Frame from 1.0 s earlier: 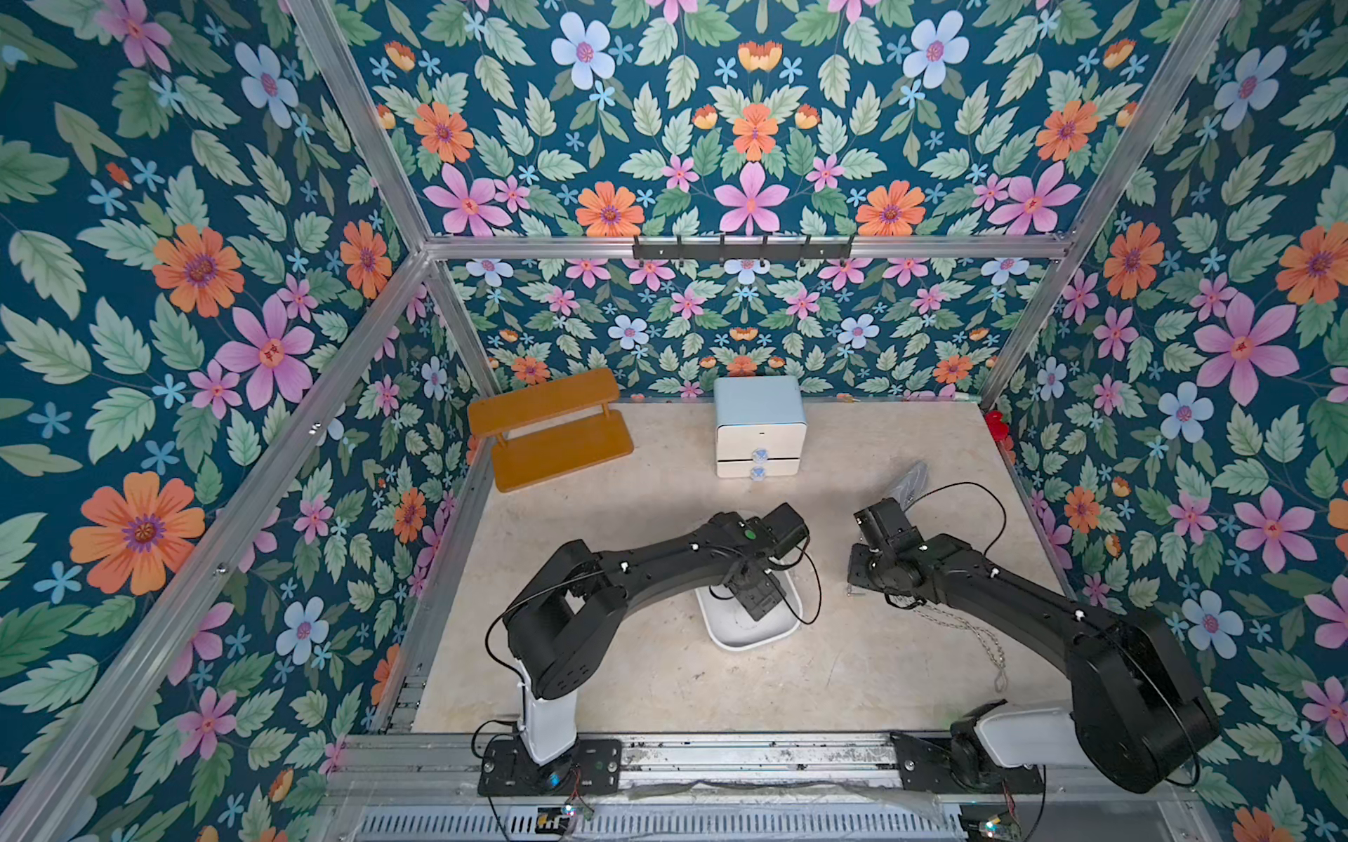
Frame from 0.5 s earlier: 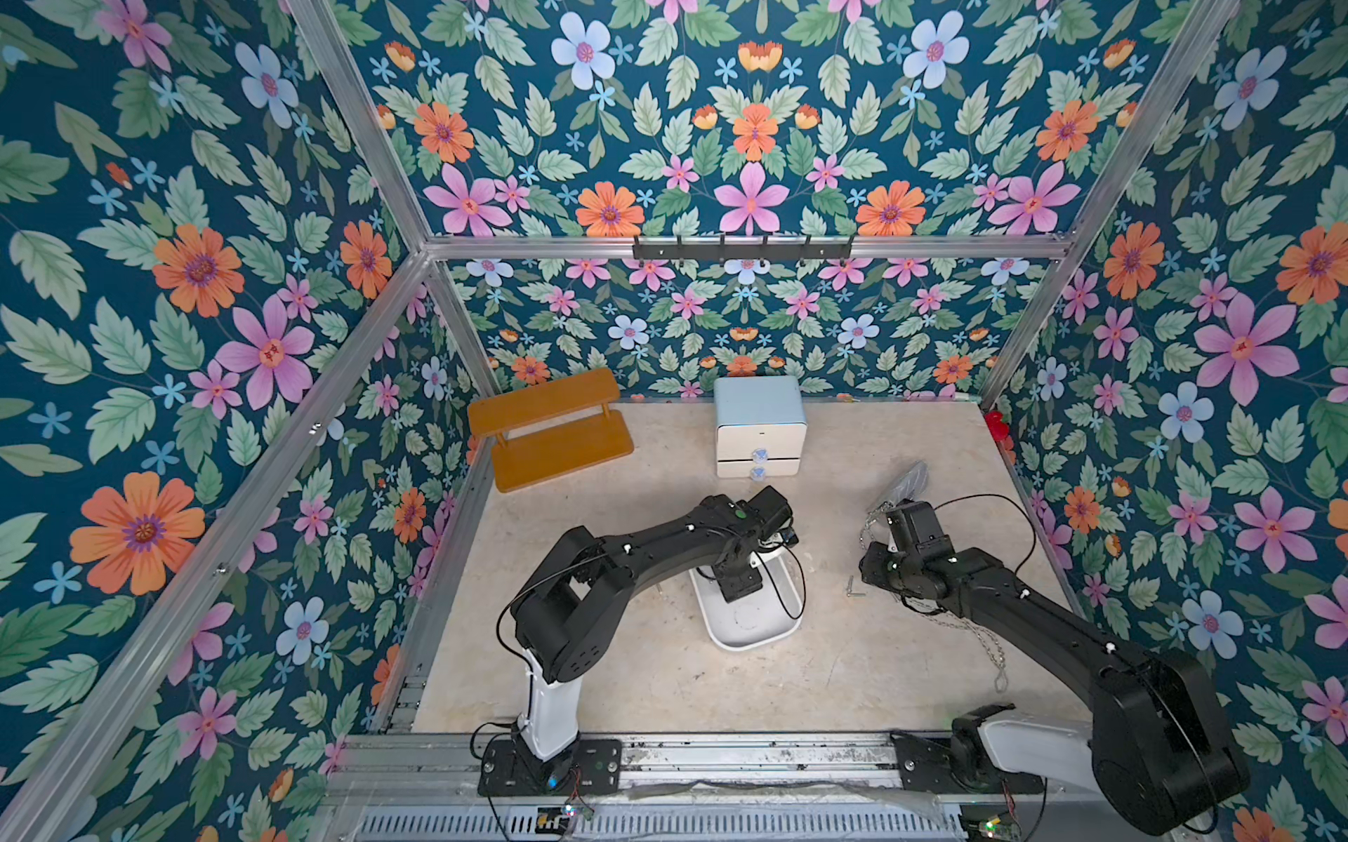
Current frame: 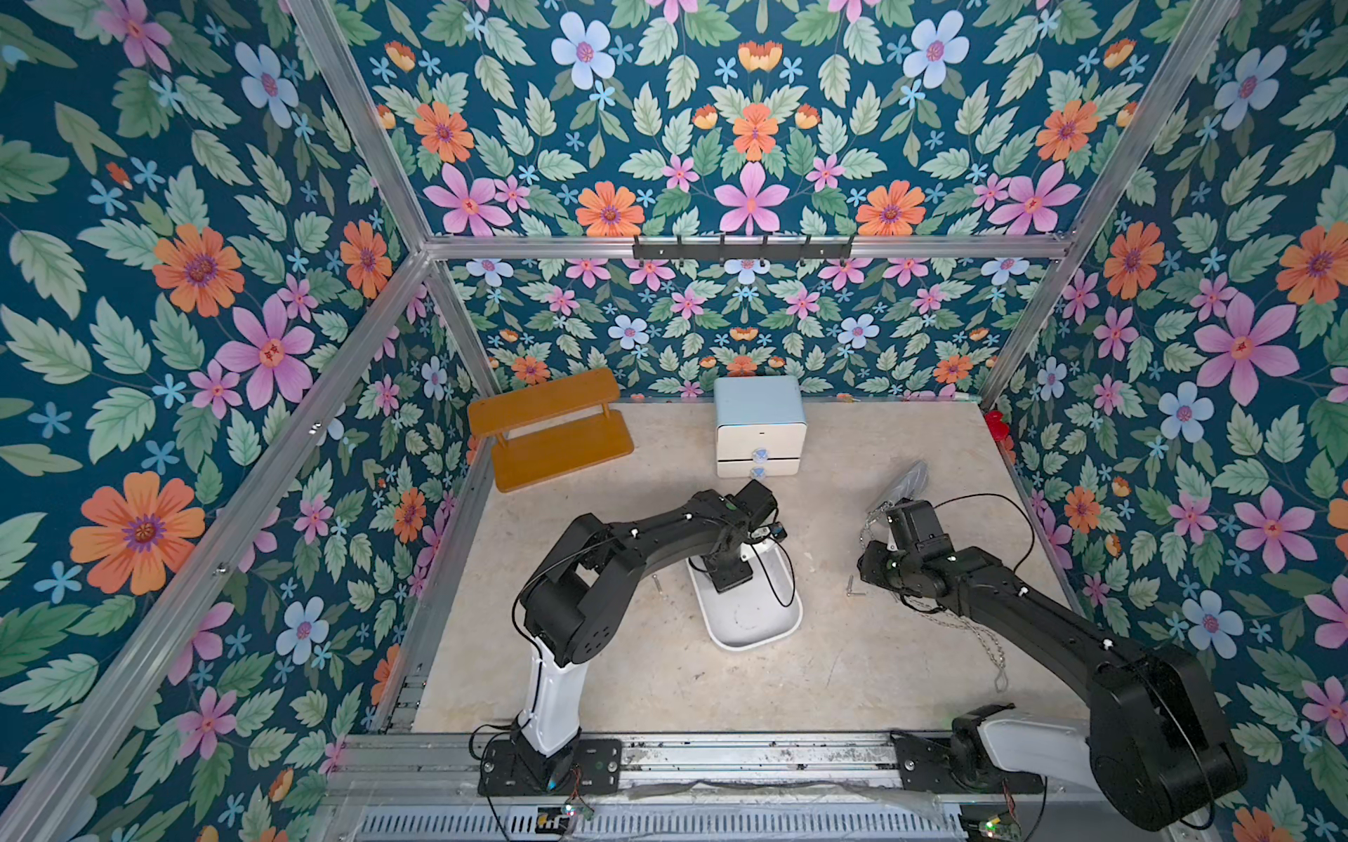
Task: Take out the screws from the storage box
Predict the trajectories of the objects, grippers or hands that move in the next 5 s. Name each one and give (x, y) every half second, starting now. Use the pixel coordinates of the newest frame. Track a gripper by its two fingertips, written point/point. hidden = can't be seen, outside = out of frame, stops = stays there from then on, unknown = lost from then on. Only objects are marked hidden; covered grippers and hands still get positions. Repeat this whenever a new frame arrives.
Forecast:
robot's left gripper: (719, 559)/(732, 586) (728, 573)/(729, 574) (723, 563)/(734, 582) (713, 575)/(724, 593) (717, 584)/(721, 590) (731, 552)/(732, 554) (649, 525)/(652, 526) (637, 579)/(640, 578) (636, 583)/(646, 579) (625, 570)/(657, 559) (607, 545)/(656, 528)
robot's right gripper: (858, 564)/(877, 570) (858, 564)/(877, 570) (858, 564)/(877, 571) (858, 564)/(877, 571) (857, 564)/(876, 571) (853, 560)/(871, 566) (753, 559)/(771, 555) (714, 581)/(730, 577) (711, 594)/(727, 589) (704, 586)/(720, 581) (714, 582)/(716, 581)

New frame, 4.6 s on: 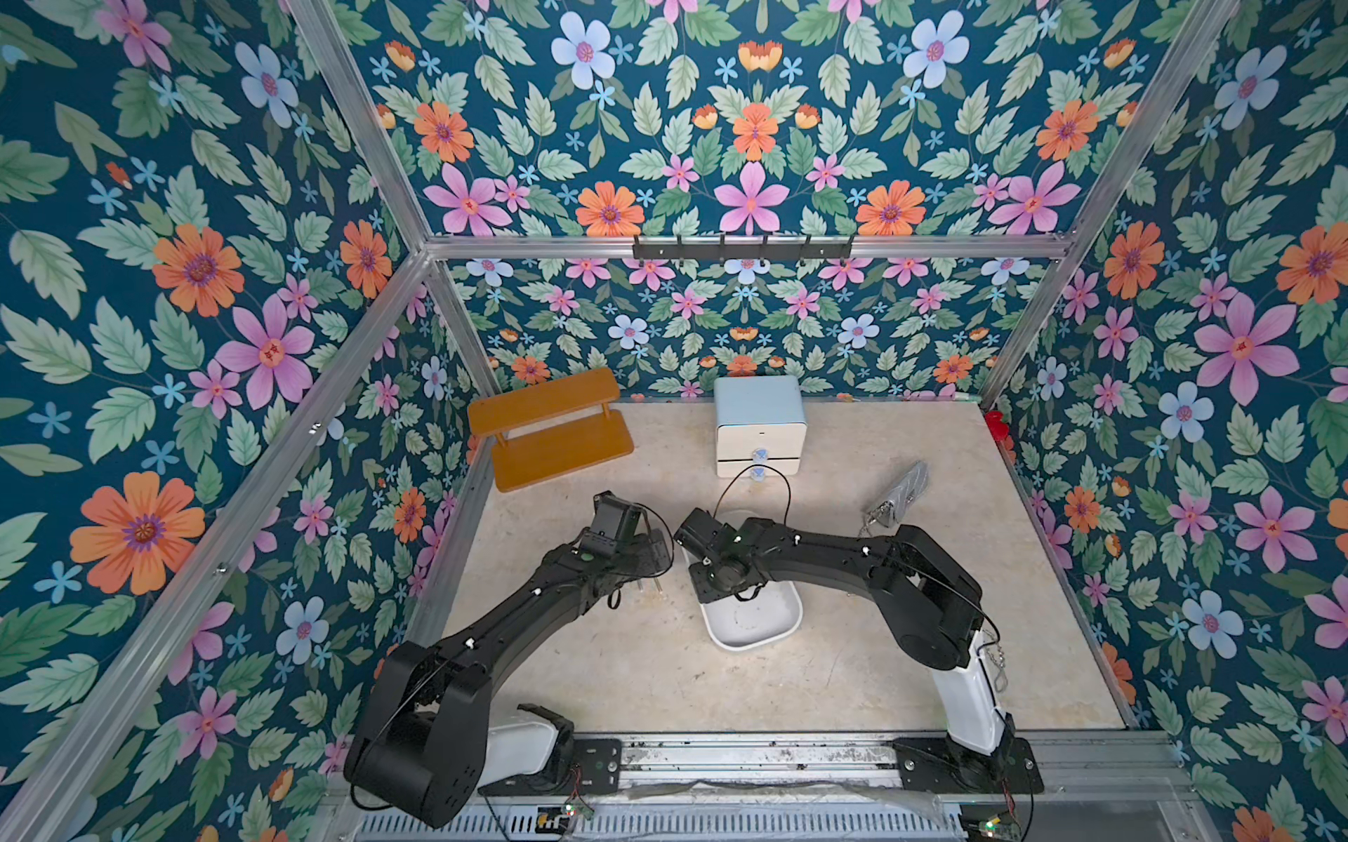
robot's left gripper: (616, 566)/(664, 550) (602, 544)/(651, 524) (597, 552)/(645, 528) (600, 552)/(649, 530) (606, 550)/(654, 530) (601, 556)/(649, 536) (591, 552)/(640, 530) (540, 517)/(596, 494) (515, 539)/(570, 517) (499, 540)/(550, 517) (517, 519)/(568, 505)
robot's right gripper: (705, 588)/(721, 582) (714, 582)/(715, 581) (719, 574)/(720, 573) (796, 539)/(797, 539) (855, 581)/(856, 581) (849, 584)/(851, 584) (837, 562)/(873, 572) (873, 519)/(930, 536) (927, 512)/(983, 535) (922, 520)/(976, 535) (926, 509)/(979, 525)

